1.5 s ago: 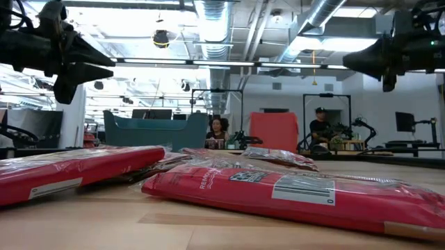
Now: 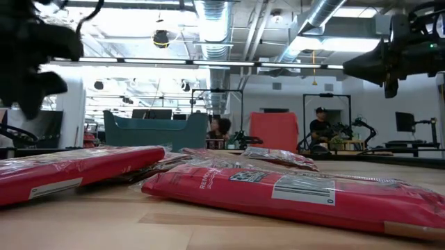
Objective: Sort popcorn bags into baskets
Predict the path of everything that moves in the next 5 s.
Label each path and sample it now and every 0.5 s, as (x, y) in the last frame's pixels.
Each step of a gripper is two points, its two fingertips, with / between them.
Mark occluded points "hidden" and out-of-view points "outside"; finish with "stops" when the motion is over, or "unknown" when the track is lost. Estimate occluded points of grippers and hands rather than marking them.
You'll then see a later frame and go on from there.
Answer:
red popcorn bag: hidden hidden hidden hidden (6, 149) (63, 122) hidden hidden hidden hidden hidden
robot's left gripper: (30, 120)/(3, 107) outside outside outside (5, 139)/(5, 139) (75, 117)/(75, 117) (139, 95)/(138, 95) (153, 92)/(153, 92) (152, 128)/(152, 128) (150, 141)/(150, 143) (157, 123)/(158, 124)
robot's right gripper: (343, 64)/(344, 70) (344, 75)/(345, 82) stops

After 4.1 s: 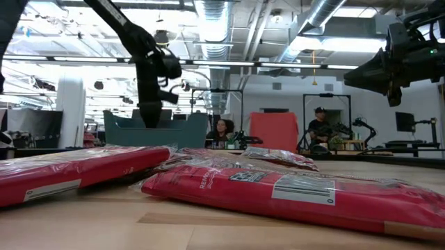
red popcorn bag: (143, 167) (143, 167) (143, 167) (142, 167) (141, 167) (139, 167) (131, 165) (125, 165) (115, 166) (107, 166) (113, 158)
red popcorn bag: (72, 172) (72, 172) (72, 172) (70, 172) (67, 172) (64, 172) (56, 169) (49, 168) (36, 166) (26, 166) (22, 169)
robot's left gripper: (152, 134)/(152, 134) (150, 141)/(149, 143) (163, 118)/(165, 115) (152, 111)/(140, 100) (144, 143)/(120, 137) (136, 156)/(109, 152) (138, 158)/(117, 157) (141, 158)/(114, 158) (117, 173)/(97, 172) (110, 170)/(110, 170) (130, 146)/(130, 146)

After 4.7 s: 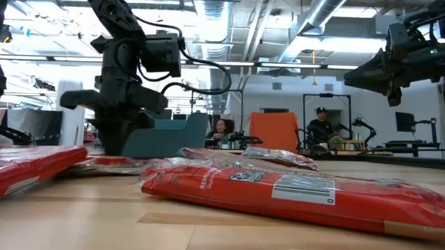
red popcorn bag: (104, 166) (120, 153) (135, 140) (150, 126) (157, 113) (161, 100) (162, 92) (167, 98) (169, 114) (159, 133) hidden
red popcorn bag: (24, 167) (20, 170) (17, 173) (14, 176) stops
robot's left gripper: (113, 161)/(113, 161) (141, 134)/(141, 134) (158, 108)/(158, 108) (161, 95)/(161, 95) (160, 83)/(160, 83) (164, 68)/(164, 68) (163, 67)/(163, 67) (173, 68)/(173, 68) (180, 84)/(180, 83) (173, 88)/(173, 88) (151, 110)/(158, 109)

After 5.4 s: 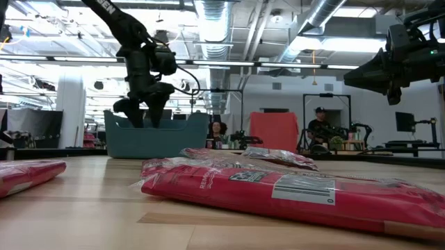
red popcorn bag: (214, 156) (214, 156) (214, 156) (214, 156) (214, 156) (214, 156) (214, 156) (214, 156) (214, 156) (223, 157) (229, 158)
red popcorn bag: (280, 158) (280, 158) (280, 158) (280, 158) (280, 158) (280, 158) (280, 158) (280, 158) (280, 158) (290, 159) (297, 160)
robot's left gripper: (144, 132)/(156, 128) (151, 131)/(165, 125) (149, 133)/(163, 127) (149, 145)/(164, 138) (160, 140)/(164, 138) (167, 130)/(167, 130) (155, 127)/(154, 127) (153, 111)/(150, 111) (187, 124)/(194, 118) (197, 171)/(205, 163) (210, 158)/(219, 145)

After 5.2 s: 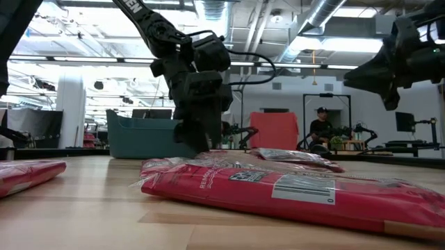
red popcorn bag: (229, 158) (229, 158) (229, 158) (228, 158) (224, 158) (221, 158) (210, 146) (173, 144) (125, 157) (124, 157) (129, 158)
red popcorn bag: (193, 171) (193, 171) (193, 171) (193, 171) (193, 171) (191, 171) (185, 170) stops
robot's left gripper: (212, 157)/(221, 140) (218, 152)/(226, 132) (218, 151)/(226, 132) (215, 155)/(222, 136) (213, 158)/(221, 140) (204, 163)/(205, 161) (198, 135)/(198, 135) (187, 83)/(187, 83) (178, 56)/(178, 56) (119, 113)/(122, 107) (100, 163)/(115, 156)
robot's right gripper: (343, 77)/(343, 84) (329, 109)/(330, 116) (329, 147)/(330, 151) (293, 187)/(295, 187) (270, 175)/(272, 175) (267, 174)/(269, 174) (275, 168)/(277, 169) (275, 163)/(278, 162) (270, 160)/(272, 159) (249, 148)/(251, 148) (209, 112)/(213, 114)

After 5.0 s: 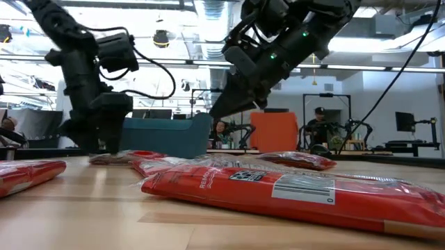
red popcorn bag: (129, 158) (132, 157) (135, 156) (133, 155) (136, 121) (162, 72) (163, 95) (159, 121) (161, 124) hidden hidden
red popcorn bag with barcode: (296, 199) (296, 199) (296, 199) (308, 201) (325, 204) stops
robot's left gripper: (100, 163)/(115, 156) (116, 167)/(133, 154) (123, 164)/(139, 150) (128, 156)/(129, 155) (135, 115)/(135, 115) (154, 59)/(154, 59) (159, 82)/(159, 82) (152, 118)/(152, 118) (155, 121)/(155, 121) (157, 121)/(155, 121) (160, 122)/(153, 122)
robot's right gripper: (209, 112)/(213, 114) (179, 141)/(185, 142) (151, 158)/(157, 158) (166, 135)/(171, 135) (212, 72)/(213, 75) (234, 62)/(235, 63) (244, 72)/(245, 72) stops

